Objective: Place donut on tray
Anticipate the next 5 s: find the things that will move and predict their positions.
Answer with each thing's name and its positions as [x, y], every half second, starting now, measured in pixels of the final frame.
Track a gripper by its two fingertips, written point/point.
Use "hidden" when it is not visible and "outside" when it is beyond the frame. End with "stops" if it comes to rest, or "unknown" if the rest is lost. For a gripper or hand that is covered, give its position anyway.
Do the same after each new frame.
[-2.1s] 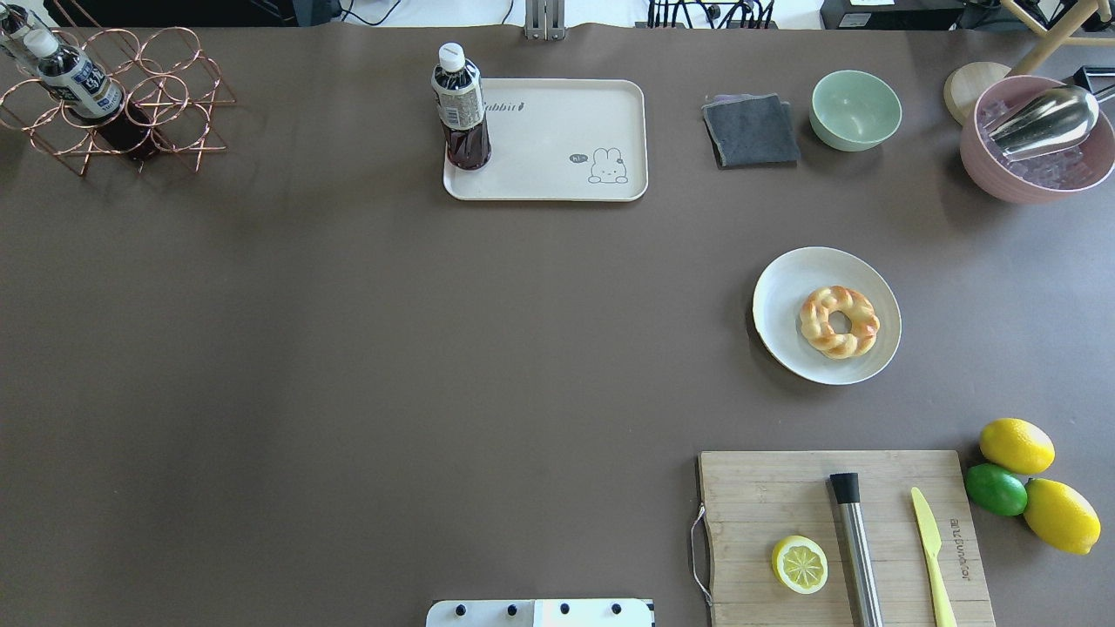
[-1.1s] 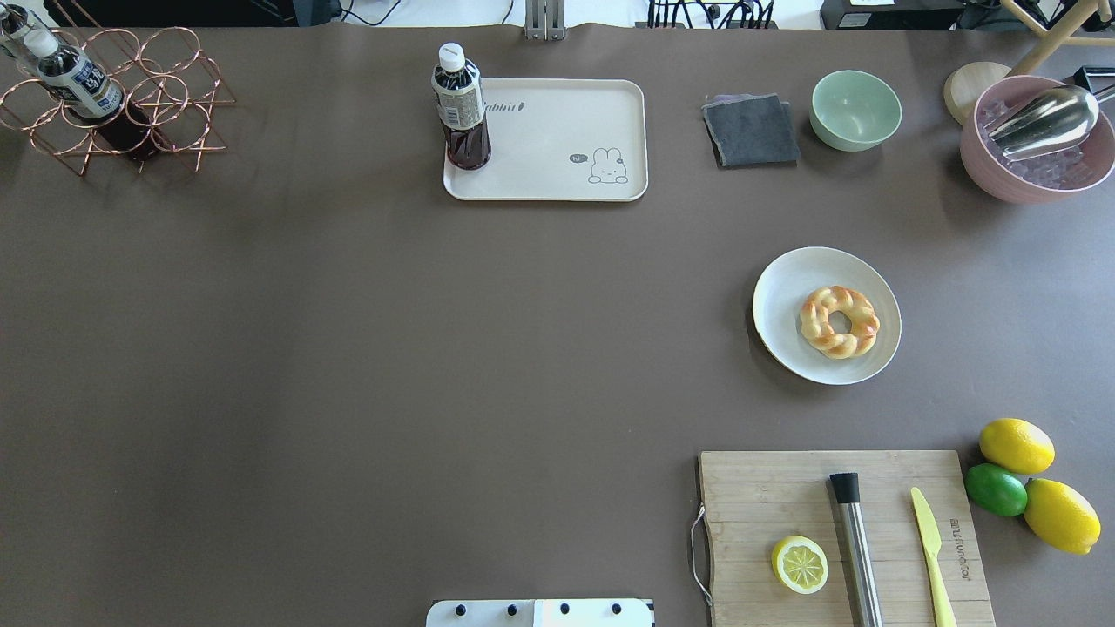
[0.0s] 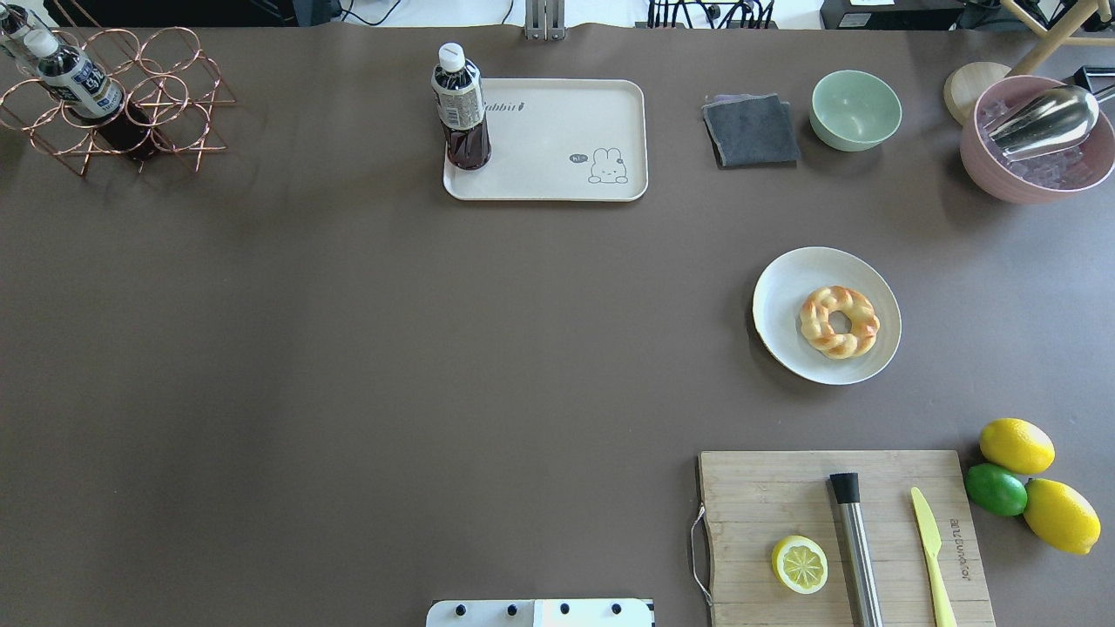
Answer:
black robot gripper: outside outside outside outside outside outside outside [951, 272]/[1007, 284] [920, 290]/[977, 301] [890, 307]/[946, 316] [884, 315]/[924, 321]

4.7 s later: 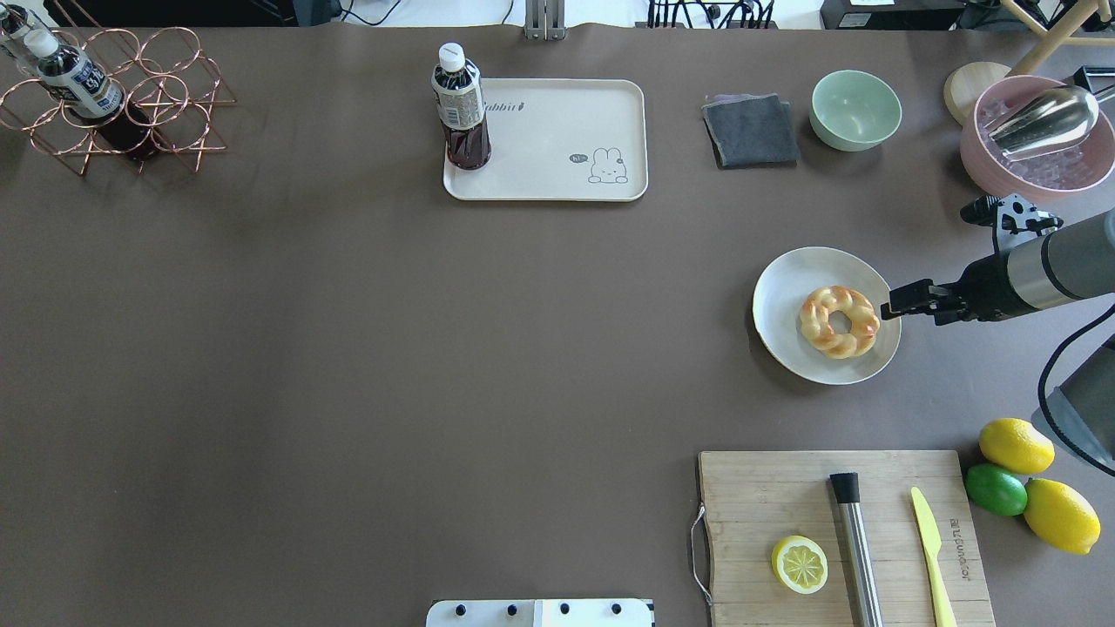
white round plate: [828, 315] [828, 315] [828, 315] [828, 317] [828, 316] [848, 286] [856, 250] [797, 211] [689, 158] [588, 108] [576, 113]
golden twisted donut: [840, 322] [840, 322] [840, 322] [840, 323] [841, 321] [861, 293] [870, 258] [811, 218] [704, 167] [604, 119] [591, 126]
black robot gripper: [882, 312]/[936, 319] [887, 317]/[915, 322] [890, 321]/[901, 324] [887, 322]/[897, 324] [885, 316]/[897, 318] [911, 290]/[922, 292] [921, 257]/[931, 261] [859, 219]/[868, 224] [746, 171]/[754, 176] [640, 126]/[647, 133] [628, 132]/[634, 139]

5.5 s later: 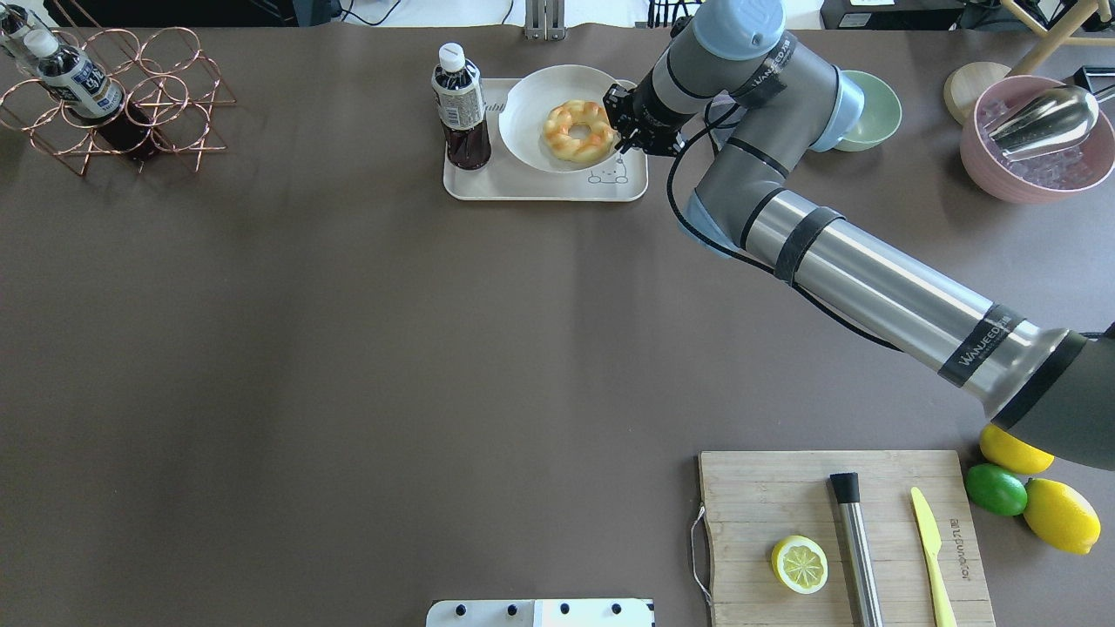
black robot gripper: [615, 138]/[620, 145] [614, 146]/[621, 155] [606, 146]/[630, 166] [595, 129]/[636, 161] [607, 117]/[660, 159] [669, 117]/[723, 166] [709, 135]/[765, 180] outside outside outside outside

